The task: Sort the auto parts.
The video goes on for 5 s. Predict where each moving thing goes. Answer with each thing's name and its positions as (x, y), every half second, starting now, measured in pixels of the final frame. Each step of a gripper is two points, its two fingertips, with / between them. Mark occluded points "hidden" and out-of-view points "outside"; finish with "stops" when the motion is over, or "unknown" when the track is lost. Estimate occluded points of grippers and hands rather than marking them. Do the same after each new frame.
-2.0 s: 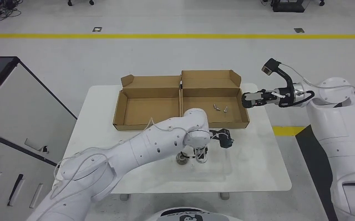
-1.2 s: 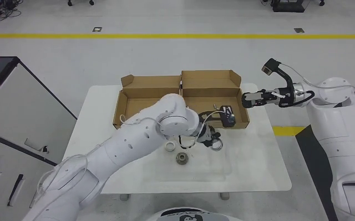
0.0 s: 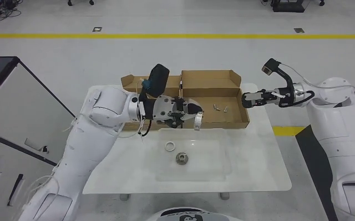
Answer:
silver metal ring: (199, 121) (191, 107) (178, 97) (167, 88) (165, 87) (157, 84) (163, 83) (143, 77) (144, 73) (173, 72) (182, 80)
robot's left gripper: (203, 114)/(203, 114) (201, 99)/(201, 99) (146, 71)/(145, 72) (153, 69)/(153, 69) (180, 80)/(179, 80) (139, 64)/(139, 65) (176, 75)/(175, 75) (147, 63)/(147, 64) (146, 63)/(146, 63) (180, 62)/(180, 62) (187, 77)/(187, 77)

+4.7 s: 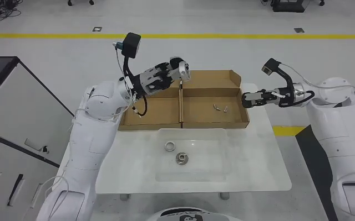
silver metal ring: (185, 71) (181, 86) (175, 91) (174, 95) (167, 100) (165, 106) (164, 108) stops
robot's left gripper: (188, 66)/(188, 67) (181, 83)/(181, 83) (172, 88)/(173, 88) (171, 90)/(171, 91) (161, 99)/(161, 99) (161, 104)/(161, 104) (156, 103)/(166, 109) (153, 92)/(168, 101) (160, 79)/(175, 98) (177, 88)/(185, 114) (174, 90)/(182, 115)

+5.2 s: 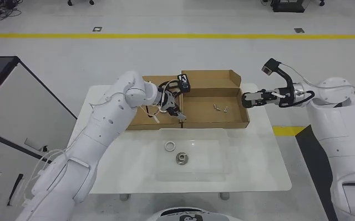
robot's left gripper: (177, 93)/(185, 120) (184, 114)/(190, 147) (178, 133)/(184, 165) (179, 134)/(186, 165) (178, 139)/(184, 169) (179, 144)/(183, 167) (180, 146)/(183, 168) (181, 149)/(183, 165) (180, 150)/(182, 165) (180, 151)/(182, 165) (181, 154)/(182, 162)

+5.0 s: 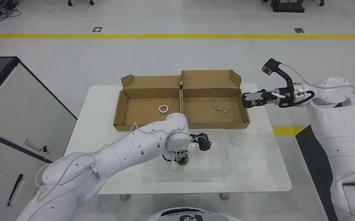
metal flange with four holes: (182, 159) (183, 157) (183, 158) (183, 158) (183, 158) (183, 158) (183, 158) (185, 157) (189, 156) (194, 152) (198, 146)
robot's left gripper: (181, 154)/(182, 162) (181, 154)/(182, 158) (181, 152)/(182, 161) (181, 152)/(182, 162) (180, 151)/(182, 165) (181, 150)/(183, 164) (181, 149)/(183, 165) (182, 156)/(183, 158) (190, 153)/(190, 156) (197, 150)/(197, 153) (197, 145)/(197, 147)

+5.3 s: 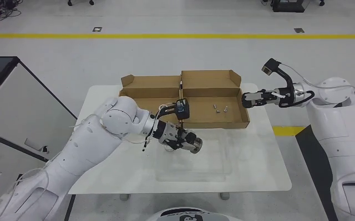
metal flange with four holes: (195, 145) (192, 104) (168, 98) (143, 92) (144, 93) (147, 95) (116, 87) (151, 97) (125, 87) (125, 88) (175, 81)
robot's left gripper: (194, 143)/(195, 146) (192, 103)/(192, 105) (174, 102)/(171, 104) (155, 98)/(149, 100) (137, 87)/(130, 88) (167, 100)/(162, 102) (115, 84)/(106, 85) (161, 97)/(155, 99) (131, 87)/(123, 88) (131, 89)/(123, 89) (176, 81)/(173, 81)

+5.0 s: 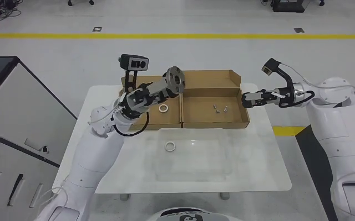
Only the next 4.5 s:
metal flange with four holes: (175, 81) (182, 84) (179, 86) (173, 88) (157, 96) (147, 103) (147, 107) stops
robot's left gripper: (176, 81)/(173, 81) (184, 83)/(185, 83) (174, 87)/(175, 87) (171, 87)/(173, 87) (148, 95)/(150, 94) (147, 104)/(149, 104) (147, 108)/(149, 108) (139, 105)/(159, 102) (144, 93)/(170, 93) (145, 94)/(172, 95)

